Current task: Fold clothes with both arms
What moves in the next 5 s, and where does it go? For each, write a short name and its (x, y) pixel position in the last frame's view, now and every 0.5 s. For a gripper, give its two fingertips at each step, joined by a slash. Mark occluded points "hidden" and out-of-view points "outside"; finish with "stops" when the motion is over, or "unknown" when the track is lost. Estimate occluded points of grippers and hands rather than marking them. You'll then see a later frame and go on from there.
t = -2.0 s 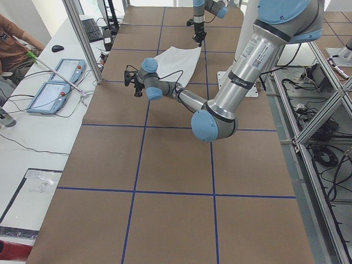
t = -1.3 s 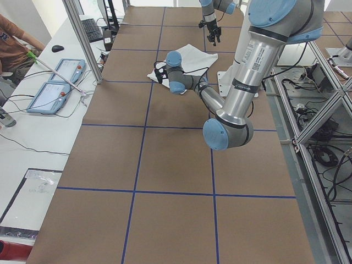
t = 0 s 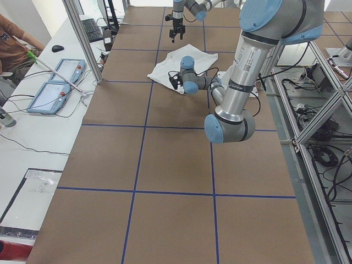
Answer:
white cloth: (183, 67) (181, 70) (179, 72) (167, 77) (159, 81) stops
robot's left gripper: (185, 93)/(182, 86) (180, 93)/(179, 92) (167, 96)/(167, 96) (136, 94)/(136, 94) (121, 91)/(121, 90) (123, 89)/(121, 83) (129, 91)/(128, 84) (131, 92)/(130, 84) stops
robot's right gripper: (174, 43)/(181, 40) (174, 43)/(181, 40) (173, 43)/(181, 40) (173, 43)/(180, 40) (172, 44)/(180, 41) (175, 53)/(182, 50) (180, 63)/(188, 60) (183, 68)/(191, 65) (185, 70)/(193, 66) stops

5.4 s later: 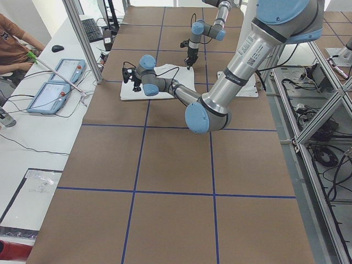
white cloth: (158, 82) (159, 82) (161, 81) (163, 80) (164, 80) (165, 80) (166, 79) (167, 78) (164, 77) (160, 77) (154, 77)
robot's left gripper: (134, 90)/(133, 82) (136, 89)/(135, 80) (154, 85)/(152, 76) (188, 87)/(184, 78) (198, 93)/(194, 85) (202, 94)/(198, 88) (201, 91)/(200, 91) (204, 80)/(204, 80) (192, 71)/(192, 71) (165, 74)/(165, 74) (142, 81)/(142, 80)
robot's right gripper: (188, 69)/(190, 68) (189, 68)/(190, 67) (192, 65)/(192, 65) (195, 64)/(195, 64) (195, 63)/(196, 63) (195, 63)/(196, 63) (195, 63)/(196, 63) (198, 55)/(199, 55) (187, 45)/(188, 45) (165, 47)/(165, 47) (149, 55)/(150, 54)

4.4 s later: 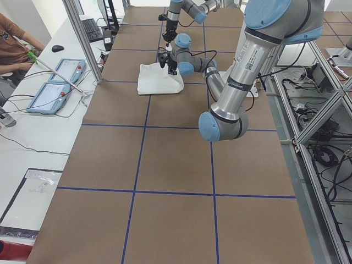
white cloth: (161, 77) (155, 77) (152, 78) stops
robot's left gripper: (170, 73)/(170, 73) (146, 79)/(146, 79) (129, 89)/(129, 84) (123, 95)/(124, 86) (122, 114)/(127, 105) (126, 133)/(133, 125) (135, 145)/(144, 136) (142, 162)/(154, 148) (147, 179)/(156, 163) (151, 179)/(160, 161) (151, 180)/(160, 162)
robot's right gripper: (168, 47)/(169, 46) (152, 53)/(153, 53) (138, 56)/(142, 54) (133, 44)/(139, 41) (140, 28)/(143, 23) (153, 12)/(153, 7) (168, 8)/(168, 3) (175, 7)/(174, 2) stops

